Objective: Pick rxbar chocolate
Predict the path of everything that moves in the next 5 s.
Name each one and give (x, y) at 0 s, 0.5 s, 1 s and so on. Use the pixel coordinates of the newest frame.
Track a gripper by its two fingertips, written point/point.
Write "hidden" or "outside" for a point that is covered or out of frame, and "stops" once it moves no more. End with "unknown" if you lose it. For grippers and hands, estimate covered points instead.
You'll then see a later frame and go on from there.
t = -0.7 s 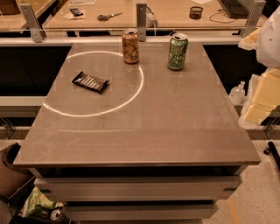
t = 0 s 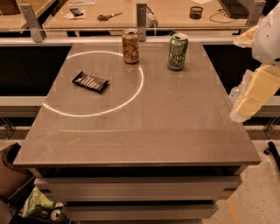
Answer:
robot gripper: (234, 118)/(235, 42) (213, 105)/(225, 40) (191, 93)/(215, 37) (165, 89)/(194, 37) (141, 84)/(168, 32) (124, 81)/(150, 28) (116, 82)/(141, 32) (105, 86)/(131, 40) (97, 94)/(125, 51) (88, 102)/(117, 62) (80, 104)/(110, 65)

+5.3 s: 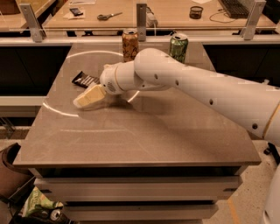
black chocolate rxbar: (91, 82) (91, 82) (89, 82) (85, 83) (80, 84) (80, 84) (80, 84) (80, 84) (80, 84) (79, 75) (78, 64)
robot gripper: (76, 104)/(105, 67) (73, 102)/(103, 67) (73, 100)/(100, 69) (74, 95)/(94, 72) (76, 88)/(84, 78) (76, 88)/(84, 78) (76, 88)/(84, 78) (76, 88)/(84, 78) (76, 88)/(84, 78) (75, 77)/(84, 67) (75, 67)/(83, 57)

